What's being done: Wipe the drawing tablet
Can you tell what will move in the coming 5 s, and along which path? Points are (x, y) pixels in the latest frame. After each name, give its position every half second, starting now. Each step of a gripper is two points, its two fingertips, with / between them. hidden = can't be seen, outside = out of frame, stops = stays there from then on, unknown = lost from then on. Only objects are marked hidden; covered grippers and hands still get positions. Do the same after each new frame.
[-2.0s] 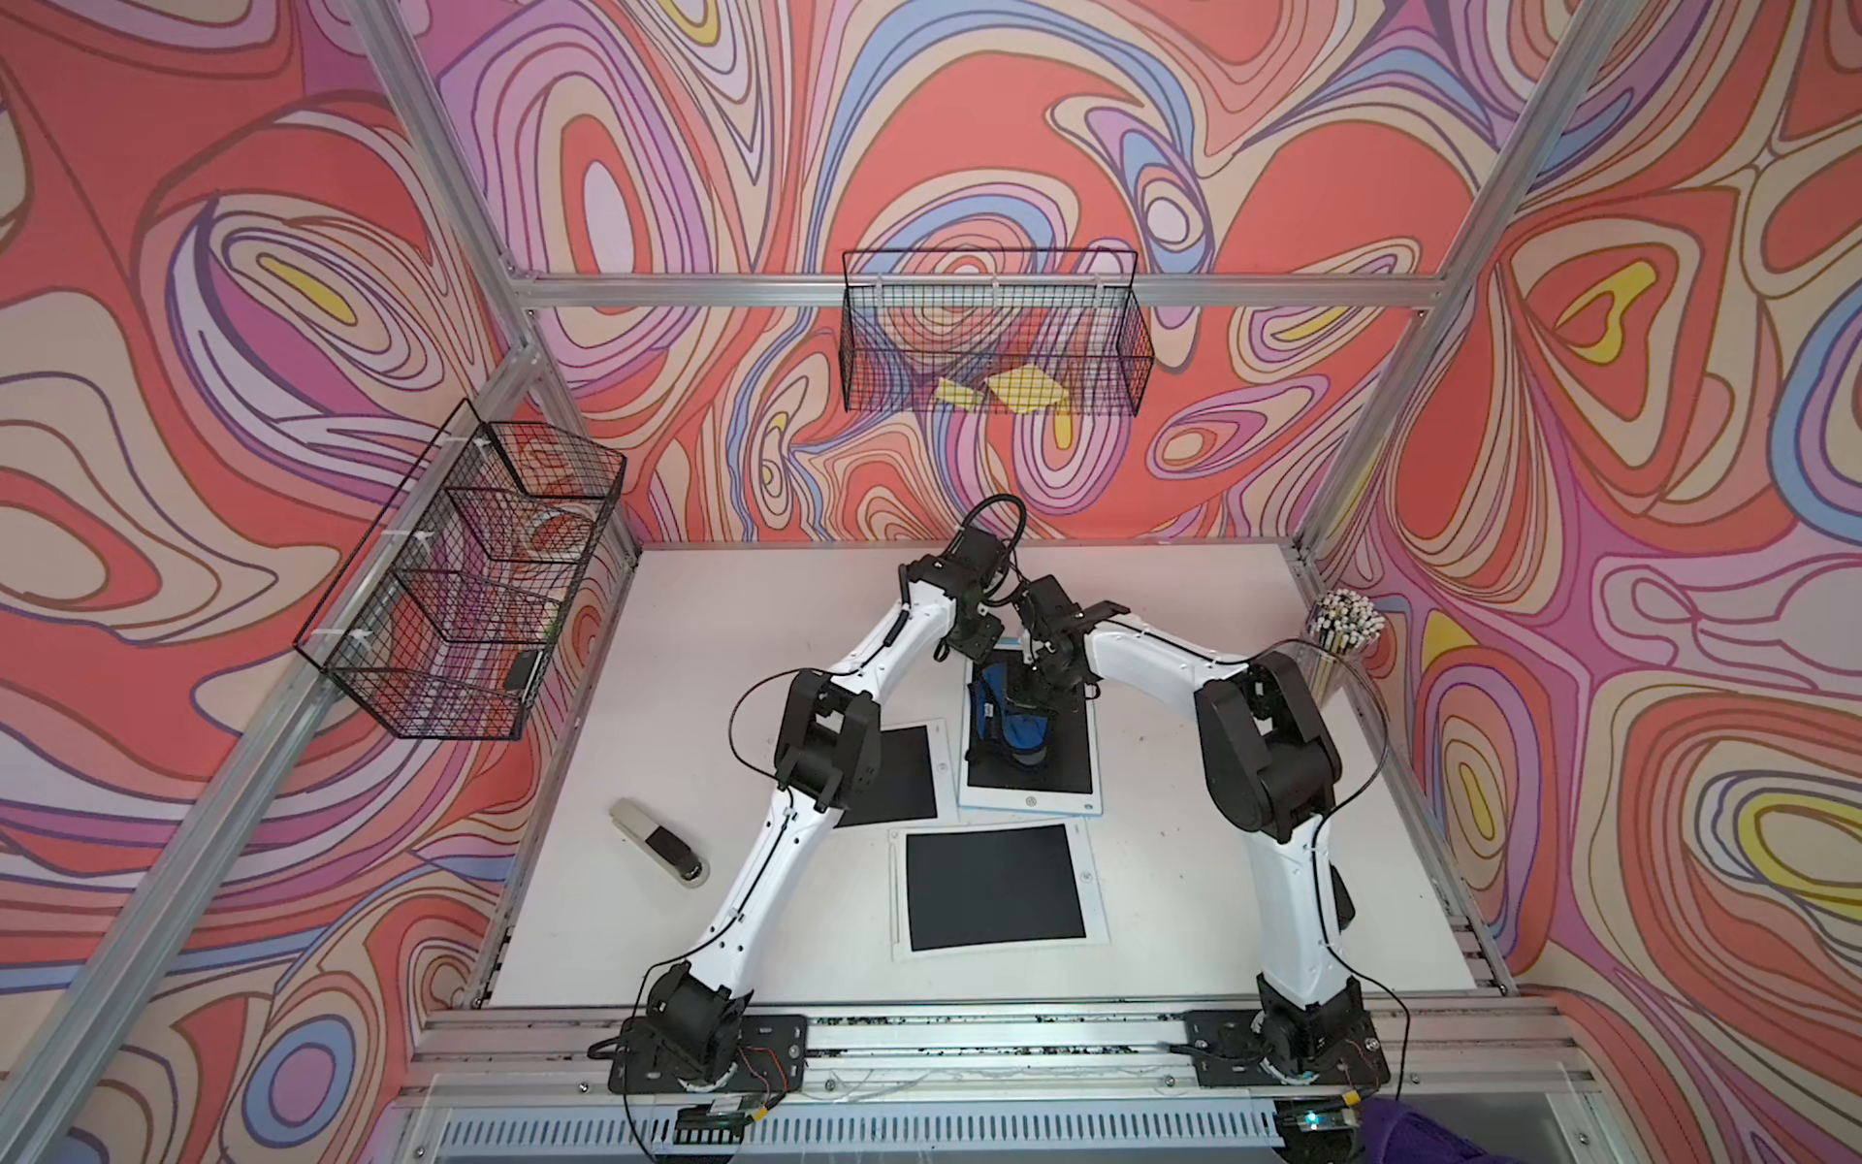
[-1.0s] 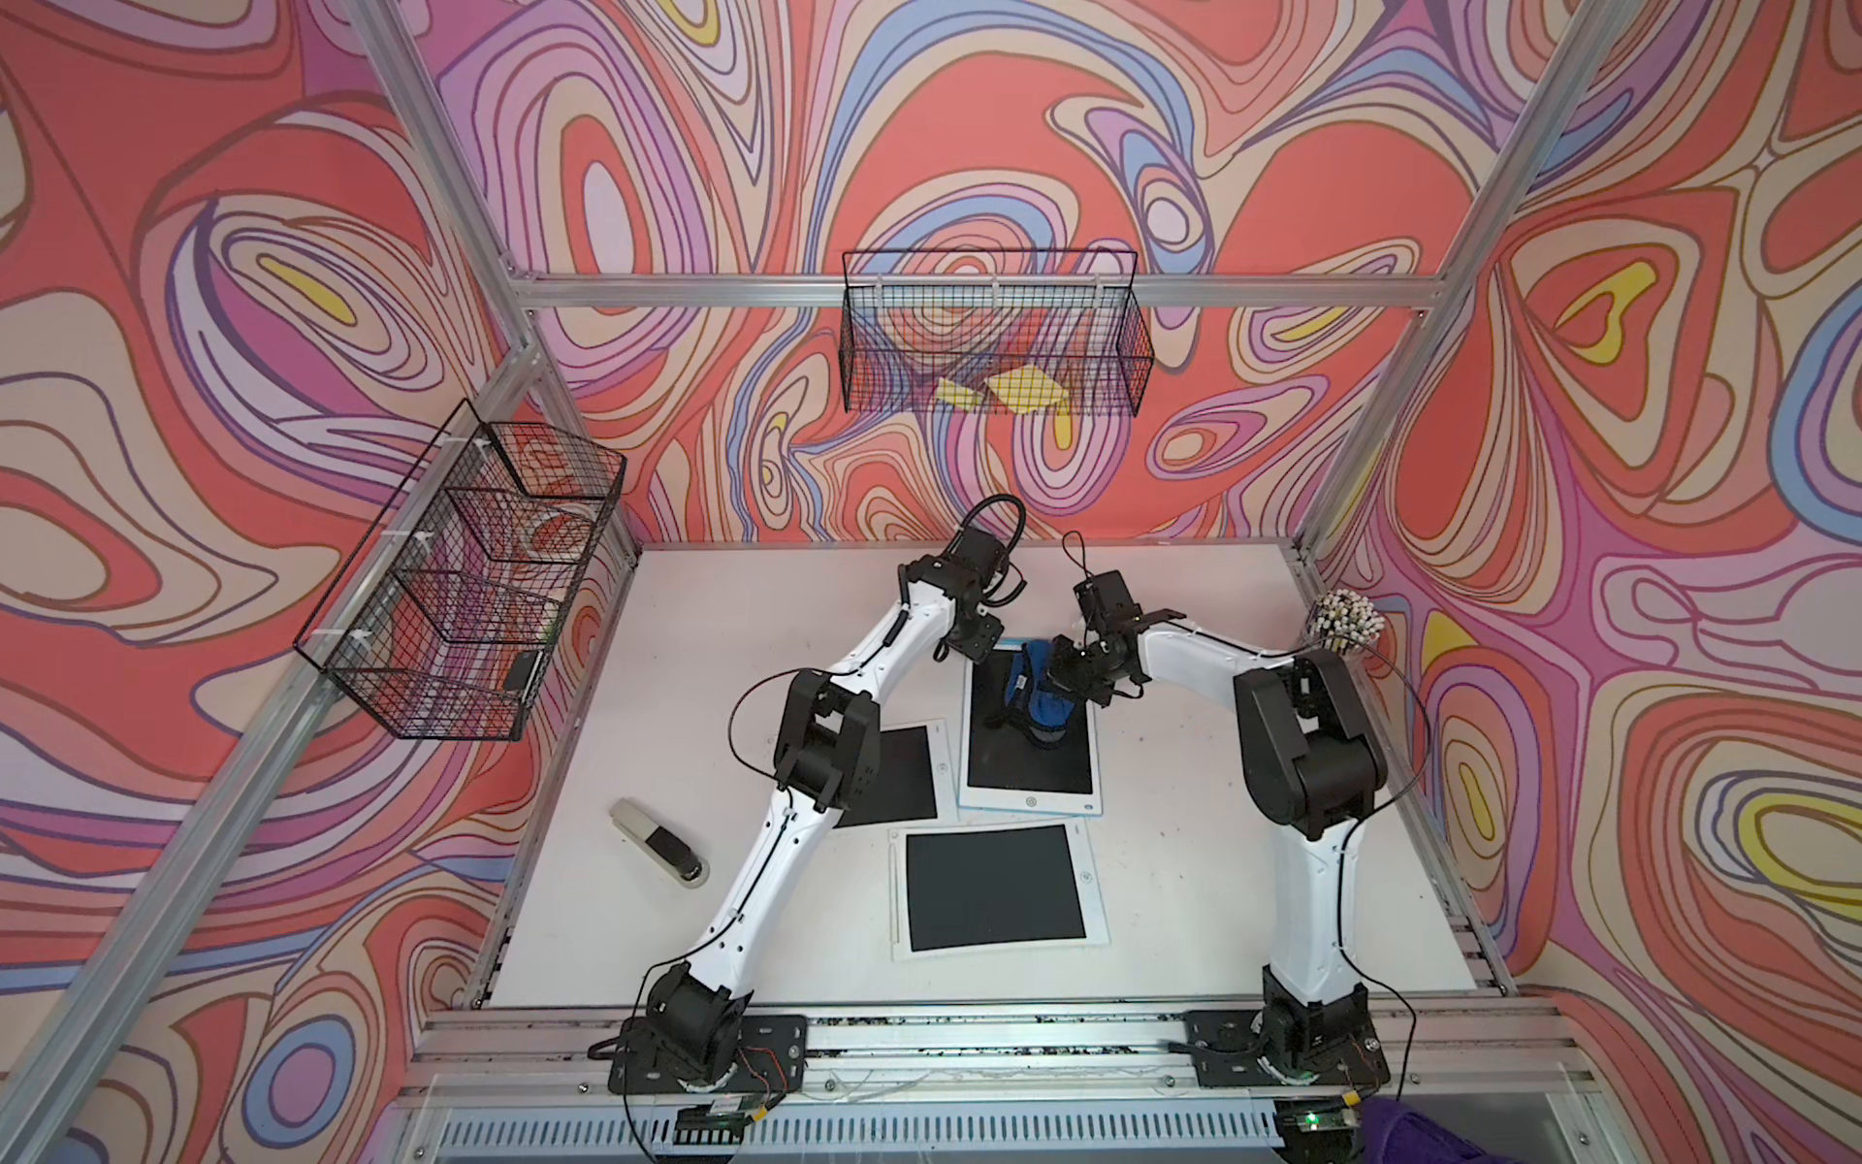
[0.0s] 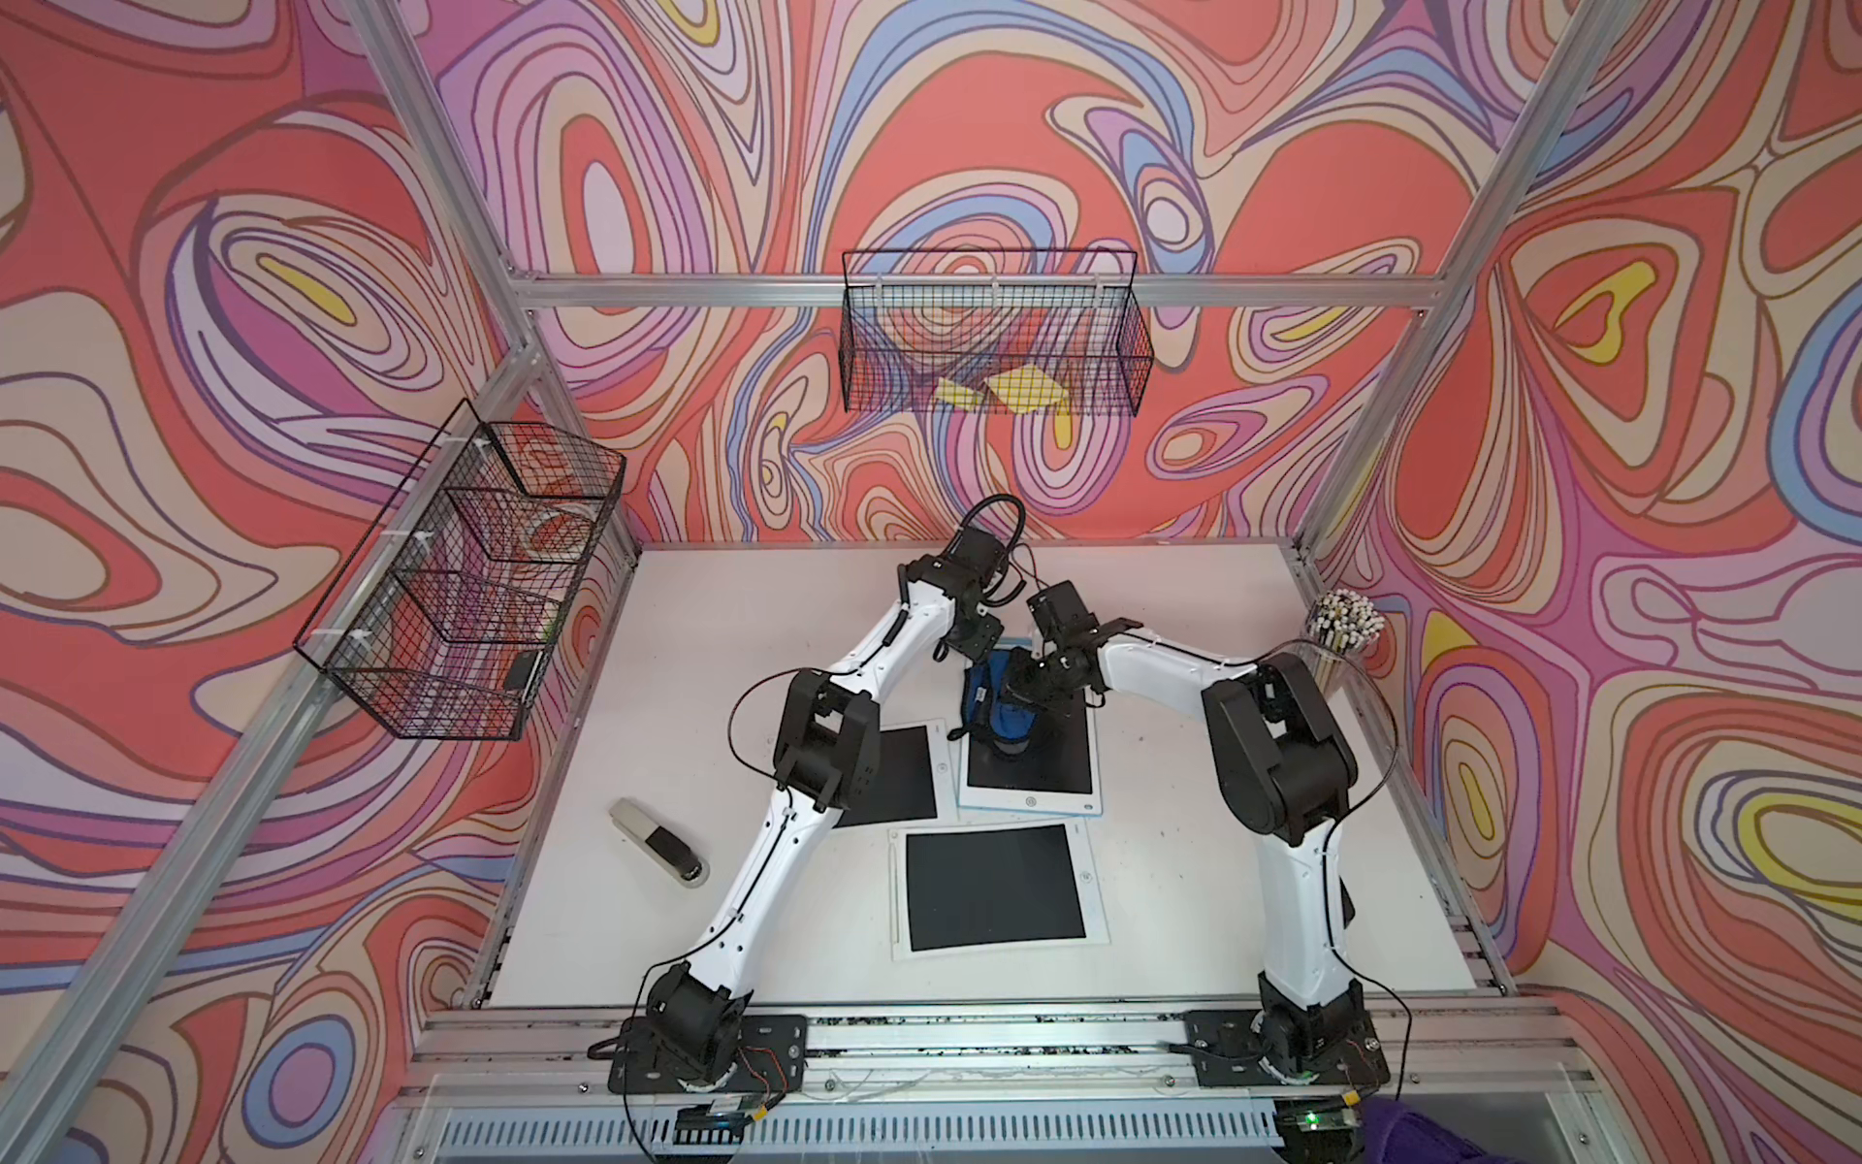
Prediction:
blue cloth: (998, 701) (1062, 754) (1007, 712) (1053, 750) (1168, 789) stops
robot's right gripper: (1001, 704)/(1006, 706) (1063, 751)/(1068, 753) (1009, 688)/(1013, 690) (1055, 745)/(1059, 749) (1165, 752)/(1192, 766) (1076, 770)/(1142, 778) (1048, 793)/(1113, 799) stops

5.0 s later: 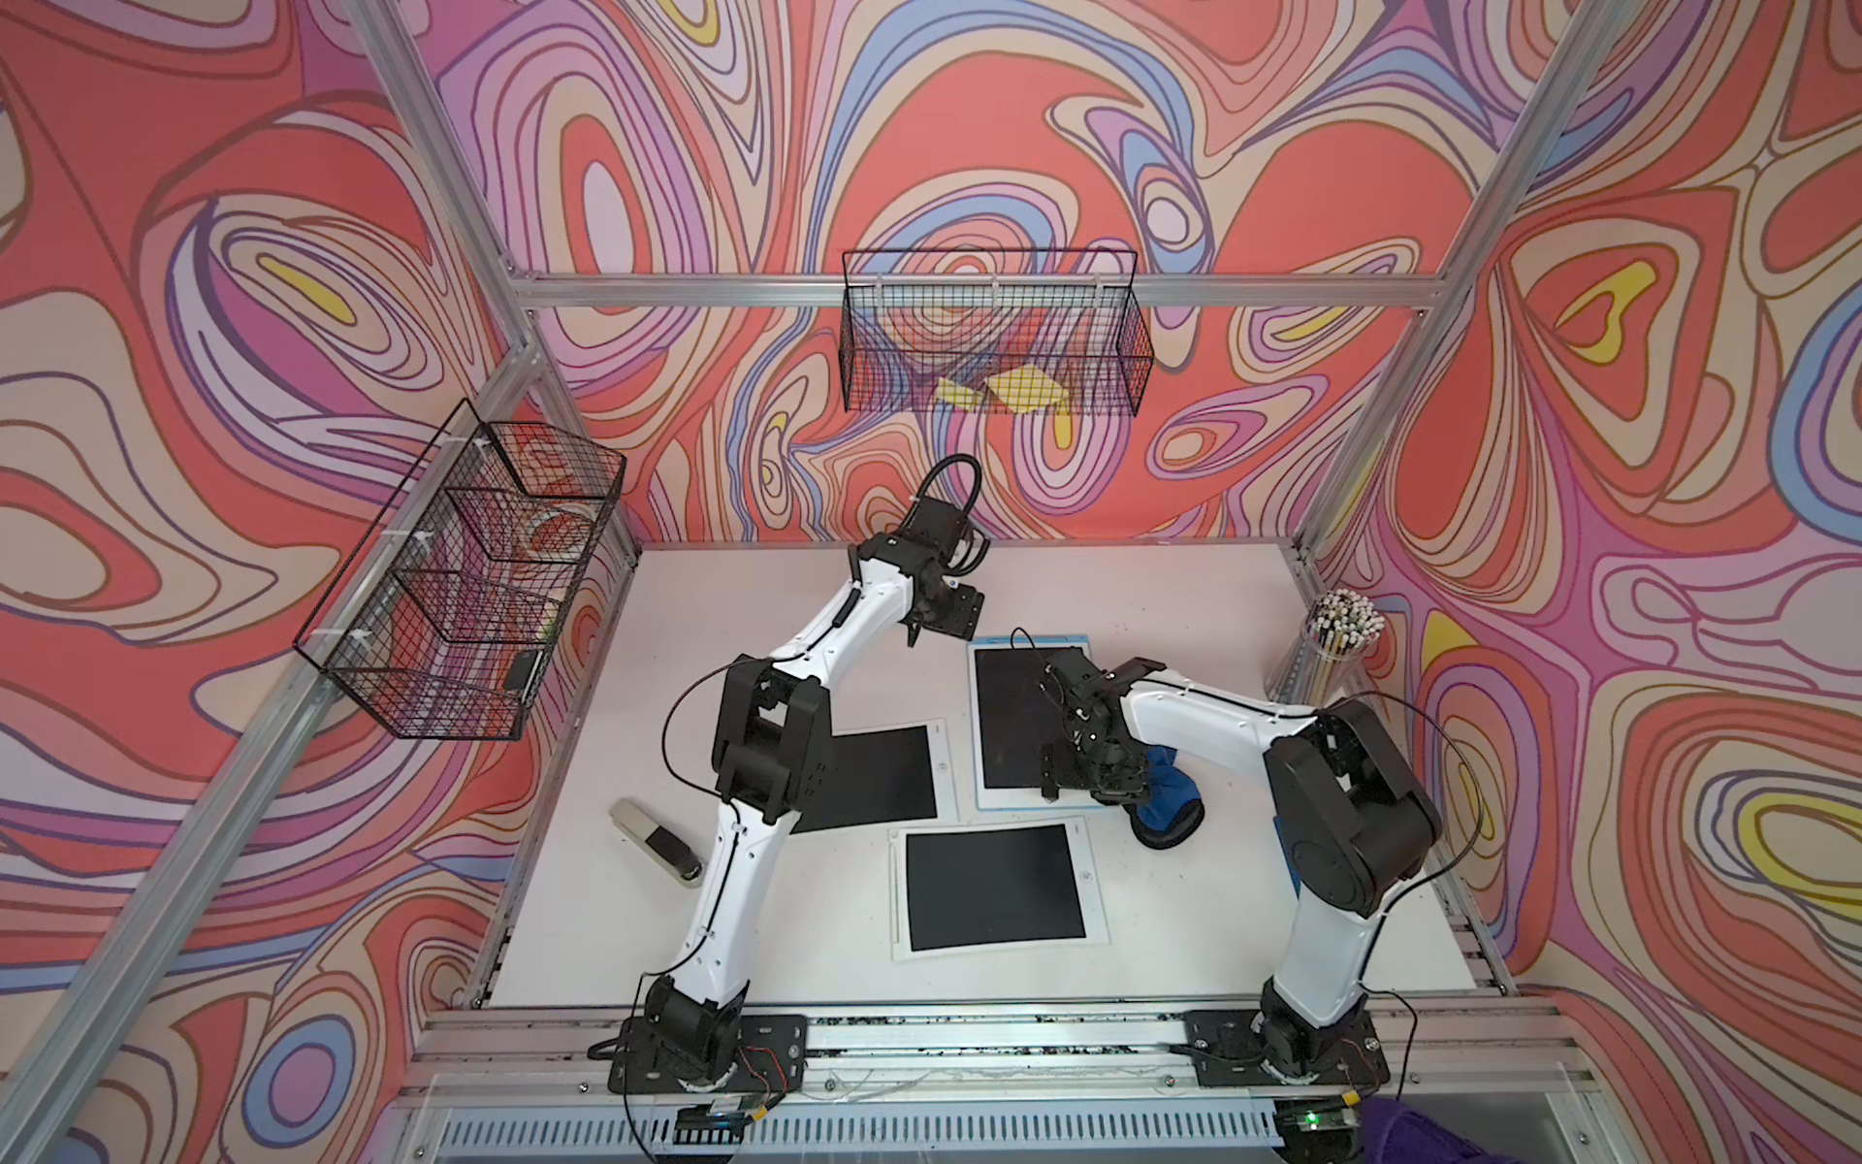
blue cloth: (1164, 800) (1164, 797) (1164, 797) (1198, 802) (1223, 797) stops
blue-edged drawing tablet: (1036, 722) (1036, 722) (1036, 722) (1057, 726) (1076, 727) stops
robot's left gripper: (931, 614)/(973, 624) (933, 618)/(976, 628) (935, 617)/(977, 626) (939, 619)/(982, 626) (939, 634)/(980, 631) (926, 644)/(969, 639) (780, 669)/(854, 656) (739, 709)/(813, 706) (745, 690)/(818, 691) (730, 688)/(807, 688) (695, 727)/(767, 720)
robot's right gripper: (1054, 795)/(1116, 799) (1052, 796)/(1115, 800) (1050, 796)/(1114, 803) (1072, 777)/(1132, 800) (1122, 762)/(1181, 794) (1134, 717)/(1194, 748) (1174, 655)/(1244, 679) (1183, 689)/(1255, 697) (1186, 666)/(1256, 676) stops

